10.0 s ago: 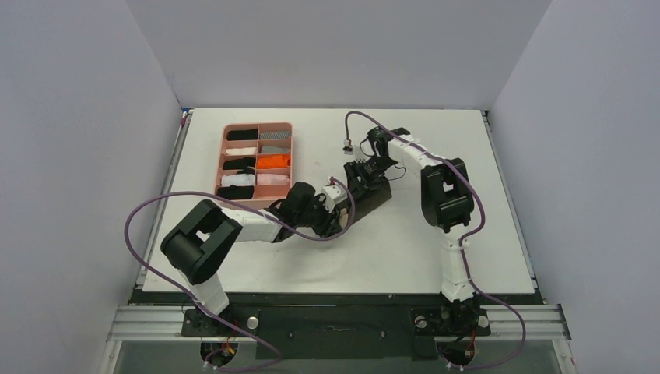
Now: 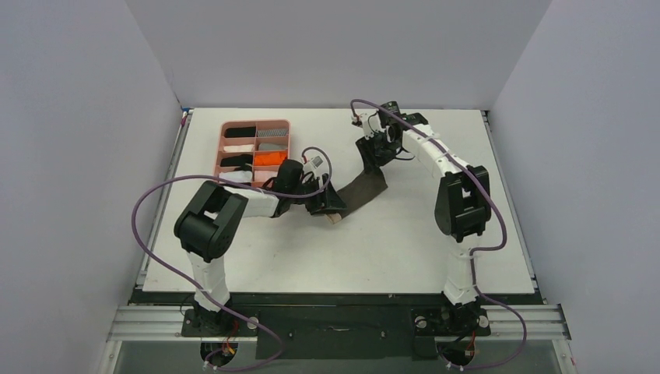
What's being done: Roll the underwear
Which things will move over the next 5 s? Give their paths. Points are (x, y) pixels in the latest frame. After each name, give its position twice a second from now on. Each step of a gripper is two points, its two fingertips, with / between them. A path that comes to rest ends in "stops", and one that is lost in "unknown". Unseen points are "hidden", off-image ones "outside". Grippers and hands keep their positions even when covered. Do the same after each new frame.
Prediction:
dark olive underwear with beige waistband: (357, 194) (362, 206) (361, 206) (361, 206) (361, 206) (361, 206) (361, 206) (361, 206) (361, 206) (360, 208) (361, 213)
robot's left gripper: (337, 212)/(346, 208) (356, 227)/(369, 224) (338, 194)/(354, 199) (284, 168)/(301, 169) (271, 165)/(287, 164) (272, 167)/(288, 165) (272, 167)/(288, 166) (273, 168)/(289, 166) (273, 167)/(289, 166) (268, 172)/(285, 175) (269, 185)/(285, 198)
robot's right gripper: (366, 172)/(372, 168) (383, 179)/(390, 175) (387, 199)/(393, 194) (356, 225)/(363, 214) (344, 238)/(351, 225) (349, 242)/(356, 228) (352, 246)/(357, 235) (353, 244)/(356, 235) (354, 237)/(354, 237) (354, 236)/(354, 236) (354, 243)/(354, 243)

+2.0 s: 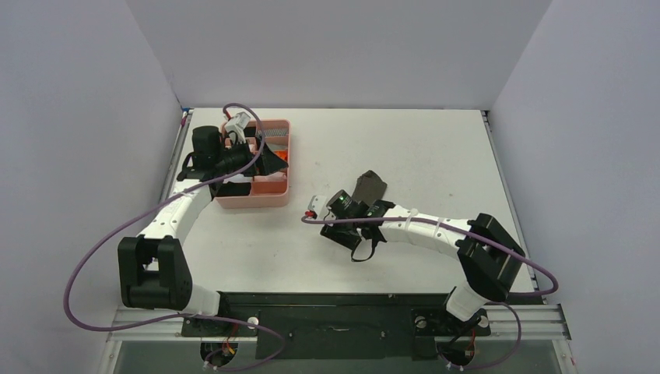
dark olive underwear with beige waistband: (361, 206) (361, 206) (361, 206) (361, 206) (361, 206) (360, 208) (361, 214) (366, 221) (370, 223) stops
robot's left gripper: (271, 165)/(287, 164) (272, 167)/(288, 165) (272, 167)/(288, 166) (273, 167)/(289, 166) (273, 168)/(289, 167) (268, 173)/(285, 176) (271, 187)/(286, 201) (307, 218)/(314, 243) (345, 240)/(345, 270) (359, 237)/(358, 268) (360, 245)/(359, 267)
robot's right gripper: (345, 239)/(351, 225) (349, 243)/(356, 228) (352, 246)/(357, 235) (353, 243)/(356, 236) (354, 237)/(354, 237) (354, 237)/(354, 237) (355, 244)/(355, 244) (365, 244)/(365, 244) (370, 248)/(370, 248) stops

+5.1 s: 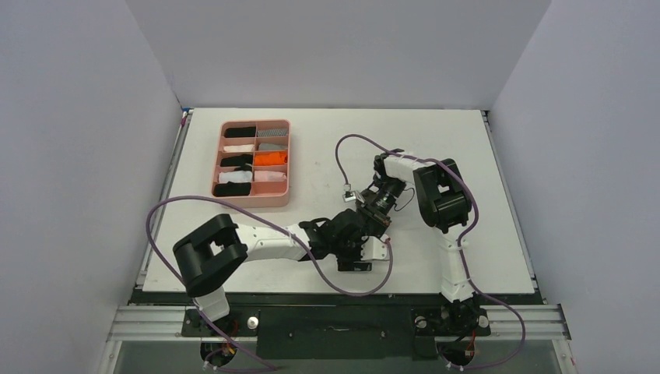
dark olive underwear with beige waistband: (371, 224) (372, 225) (376, 227) (383, 231) stops
robot's left gripper: (360, 246)/(360, 265) (363, 251)/(363, 255) (368, 255)/(368, 255) (375, 261)/(375, 262) (376, 262)/(376, 262) (380, 264)/(380, 264) (377, 262)/(377, 262) (378, 260)/(378, 260) (377, 255)/(377, 255) stops
robot's right gripper: (370, 248)/(370, 248) (370, 248)/(370, 248) (373, 245)/(374, 244) (388, 224)/(393, 222) (392, 222)/(398, 219) (383, 223)/(388, 220) (381, 222)/(388, 218) (388, 206)/(397, 201) (423, 193)/(436, 189) (430, 206)/(443, 203) (423, 230)/(435, 219)

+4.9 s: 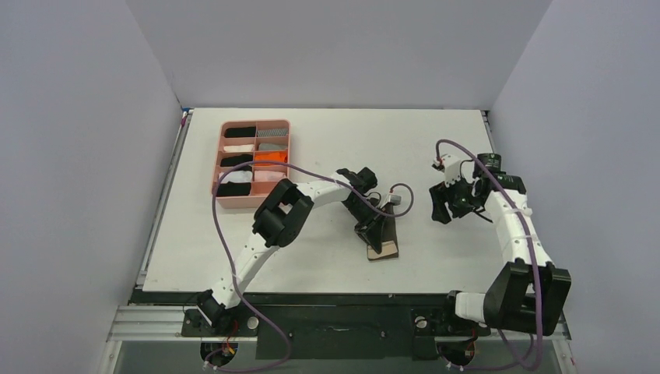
robot's left gripper: (380, 253)/(380, 253) (384, 250)/(384, 250) (384, 249)/(385, 249) (384, 249)/(385, 249) (384, 249)/(384, 249) (383, 248)/(384, 247) (376, 239)/(382, 236) (370, 229)/(377, 225) (347, 213)/(355, 207) (322, 198)/(327, 194) (305, 217)/(312, 219)
robot's right gripper: (432, 218)/(445, 210) (408, 249)/(415, 234) (394, 260)/(396, 244) (393, 258)/(395, 243) (394, 255)/(394, 244) (394, 250)/(394, 248) (394, 248)/(394, 246) (390, 249)/(390, 246) (391, 250)/(391, 248) (390, 252)/(391, 250) (388, 247)/(388, 245)

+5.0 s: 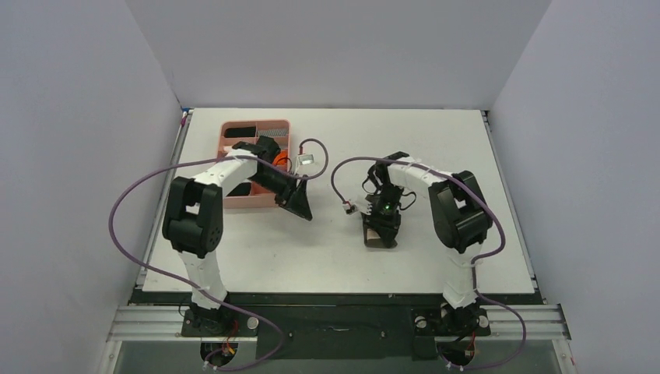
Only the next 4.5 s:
robot's left gripper: (306, 217)/(312, 219) (323, 219)/(330, 238) (357, 227)/(360, 252) (366, 231)/(367, 257) (371, 233)/(371, 258) (374, 239)/(374, 247) (375, 242)/(375, 243) (374, 241)/(374, 243) (374, 239)/(374, 240) (377, 237)/(377, 238)
robot's right gripper: (388, 247)/(388, 245) (386, 247)/(386, 246) (385, 248)/(385, 247) (385, 248)/(385, 247) (386, 247)/(386, 247) (386, 248)/(387, 247) (387, 248)/(388, 247) (388, 236)/(391, 232) (396, 223)/(400, 218) (403, 213)/(411, 206)

